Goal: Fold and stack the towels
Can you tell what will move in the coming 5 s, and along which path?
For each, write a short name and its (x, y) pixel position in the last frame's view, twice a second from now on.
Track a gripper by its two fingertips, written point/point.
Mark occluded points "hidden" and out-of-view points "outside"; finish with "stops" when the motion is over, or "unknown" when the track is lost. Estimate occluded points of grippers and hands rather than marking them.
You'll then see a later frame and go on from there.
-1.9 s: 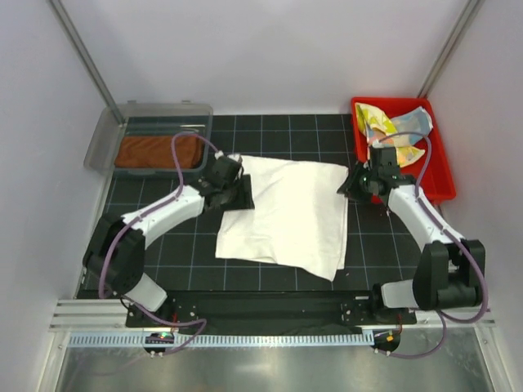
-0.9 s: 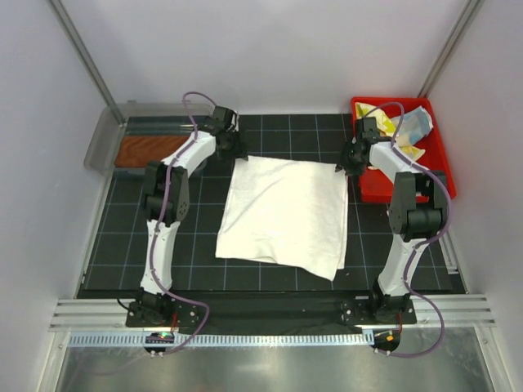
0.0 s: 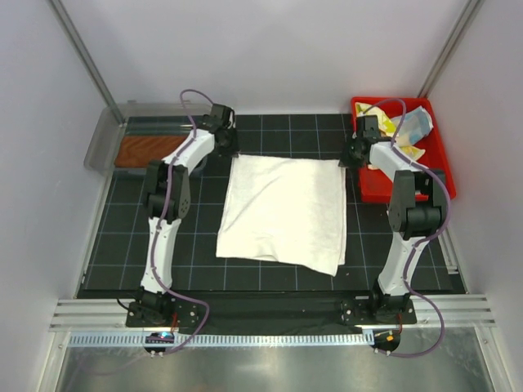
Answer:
white towel: (284, 212) (285, 201) (292, 191) (292, 189) (293, 188) (291, 150) (292, 149) (291, 204) (287, 226) (287, 207) (287, 207)
robot's left gripper: (237, 156)/(237, 156) (228, 154)/(228, 154) (230, 153)/(230, 153) (229, 152)/(237, 150) (235, 152)/(235, 152) (227, 122)/(227, 122) (207, 116)/(207, 116) (201, 140)/(201, 140) (230, 174)/(230, 174) (220, 133)/(238, 130) (227, 198)/(244, 198)
robot's right gripper: (341, 165)/(341, 165) (340, 146)/(340, 146) (336, 136)/(336, 136) (335, 131)/(335, 131) (334, 131)/(334, 131) (361, 102)/(361, 102) (384, 107)/(384, 107) (388, 137)/(388, 137) (341, 171)/(341, 171) (336, 131)/(345, 137) (351, 184)/(360, 191)

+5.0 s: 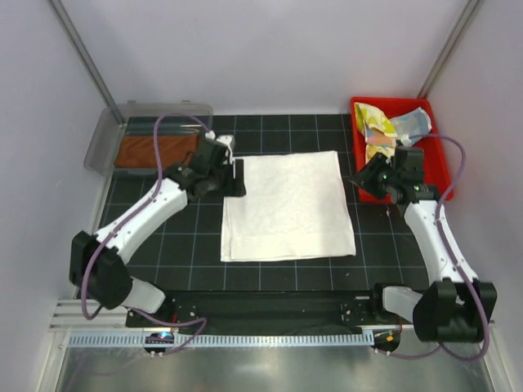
robot's left gripper: (226, 190)/(244, 191) (226, 240)/(240, 237) (232, 243)/(242, 240) (235, 241)/(236, 241) (229, 242)/(238, 240) (232, 246)/(234, 246) (231, 238)/(231, 238) (230, 232)/(230, 232) (226, 240)/(226, 240) stops
robot's right gripper: (351, 178)/(361, 185) (346, 238)/(355, 246) (347, 236)/(356, 244) (346, 233)/(357, 243) (349, 241)/(351, 243) (349, 242)/(350, 243) (351, 238)/(351, 238) (347, 228)/(352, 232) (340, 237)/(348, 243) stops

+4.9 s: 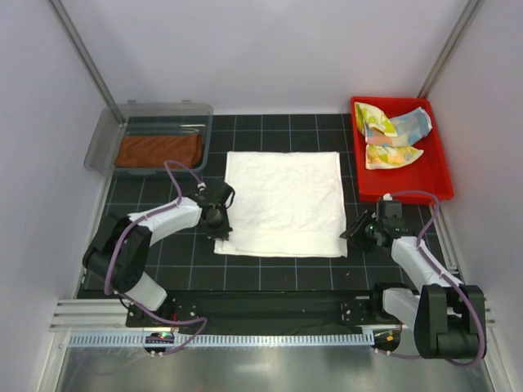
white towel: (284, 205) (283, 204) (281, 204) (279, 203) (279, 203) (278, 203) (274, 208) (270, 209) stops
robot's left gripper: (225, 238)/(225, 238) (224, 236)/(224, 236) (222, 219)/(222, 219) (216, 227)/(216, 227) (217, 228)/(217, 228) (217, 209)/(217, 209) (207, 237)/(207, 237) (204, 232)/(204, 232) (193, 239)/(204, 238) (201, 243)/(210, 240) (194, 205)/(214, 199)
robot's right gripper: (341, 236)/(348, 242) (341, 238)/(342, 239) (341, 221)/(345, 224) (333, 237)/(342, 245) (332, 240)/(334, 242) (334, 219)/(334, 219) (330, 248)/(330, 248) (331, 243)/(332, 244) (324, 243)/(332, 252) (328, 240)/(338, 249) (325, 175)/(340, 182)

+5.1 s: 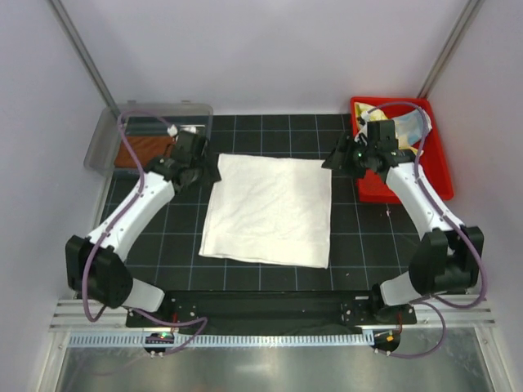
white towel: (270, 211) (270, 211) (270, 211) (270, 211) (270, 211) (272, 210) (273, 210) (274, 209) (275, 208) (276, 207) (278, 195)
robot's left gripper: (196, 186)/(217, 180) (225, 139)/(242, 143) (223, 148)/(236, 156) (224, 150)/(234, 158) (221, 152)/(232, 161) (227, 148)/(241, 156) (226, 144)/(240, 149) (228, 150)/(235, 151) (223, 150)/(233, 151) (234, 152)/(234, 152) (236, 131)/(236, 131)
robot's right gripper: (323, 167)/(339, 172) (317, 158)/(333, 156) (320, 169)/(334, 165) (320, 169)/(331, 165) (325, 167)/(326, 166) (332, 170)/(333, 169) (334, 167)/(335, 167) (334, 166)/(334, 166) (333, 166)/(334, 166) (333, 164)/(334, 164) (338, 151)/(339, 151)

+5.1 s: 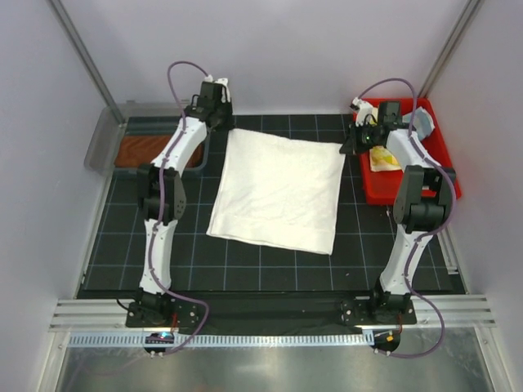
white towel: (279, 192) (279, 200) (278, 211) (276, 214) (275, 216) stops
robot's left gripper: (233, 127)/(233, 127) (225, 145)/(225, 145) (217, 166)/(217, 166) (212, 184)/(212, 184) (209, 198)/(209, 198) (189, 202)/(204, 199) (198, 218)/(216, 213) (201, 233)/(215, 225) (201, 224)/(215, 215) (199, 222)/(213, 213) (205, 216)/(207, 215)
robot's right gripper: (341, 151)/(342, 151) (343, 165)/(344, 165) (345, 187)/(346, 188) (338, 214)/(339, 215) (340, 224)/(341, 224) (339, 231)/(347, 238) (327, 230)/(335, 237) (325, 248)/(333, 254) (325, 242)/(332, 249) (325, 248)/(328, 251) (326, 249)/(326, 249)

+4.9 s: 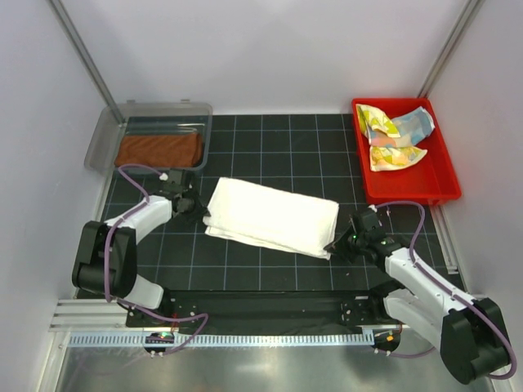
white towel: (273, 218) (272, 217) (272, 222) (271, 228) (271, 228) (272, 228) (268, 215) (253, 175) (229, 151) (207, 143) (195, 138)
robot's left gripper: (203, 218)/(208, 214) (206, 209)/(206, 209) (205, 224)/(205, 224) (194, 233)/(211, 223) (204, 223)/(222, 216) (209, 221)/(224, 216) (228, 205)/(228, 205) (226, 155)/(226, 155) (194, 127)/(194, 126) (163, 124)/(163, 123) (136, 126)/(136, 126)
robot's right gripper: (326, 249)/(326, 249) (327, 239)/(328, 239) (334, 243)/(335, 244) (335, 247)/(345, 253) (328, 239)/(334, 242) (328, 235)/(335, 239) (320, 230)/(327, 235) (299, 181)/(305, 186) (277, 151)/(291, 163) (290, 155)/(307, 165) (293, 160)/(311, 171)

